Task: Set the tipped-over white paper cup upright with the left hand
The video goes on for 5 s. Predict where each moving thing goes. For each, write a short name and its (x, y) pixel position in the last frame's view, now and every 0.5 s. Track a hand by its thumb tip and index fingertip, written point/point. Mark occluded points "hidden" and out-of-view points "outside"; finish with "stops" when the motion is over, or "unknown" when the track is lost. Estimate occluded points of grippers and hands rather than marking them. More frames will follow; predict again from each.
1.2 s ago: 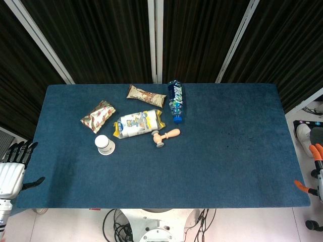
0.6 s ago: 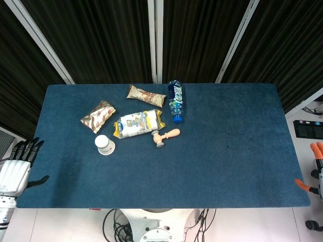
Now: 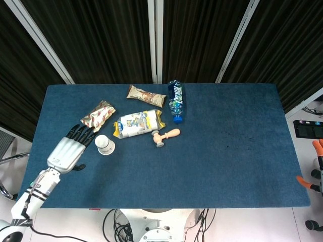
white paper cup: (105, 145) (105, 145) (105, 145) (105, 145) (110, 145) (125, 150) (124, 160) (122, 162) (122, 161) (123, 157) (125, 150)
left robot hand: (85, 165)/(97, 133) (107, 160)/(123, 129) (107, 153)/(120, 132) (104, 150)/(115, 130) (106, 151)/(115, 133) (119, 159)/(128, 140) (121, 169)/(126, 152) (120, 172)/(125, 152) (119, 173)/(125, 150) (116, 171)/(126, 146) (117, 167)/(132, 141)

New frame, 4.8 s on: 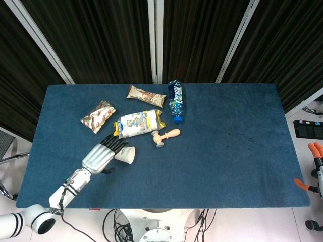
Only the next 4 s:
white paper cup: (124, 154) (125, 148) (125, 150) (125, 150) (128, 148) (116, 144) (101, 148) (103, 152) (101, 151)
left robot hand: (115, 169)/(128, 143) (120, 164)/(136, 139) (125, 161)/(140, 137) (125, 160)/(137, 140) (130, 156)/(135, 139) (117, 150)/(115, 134) (103, 155)/(99, 141) (105, 160)/(102, 145) (105, 161)/(98, 138)

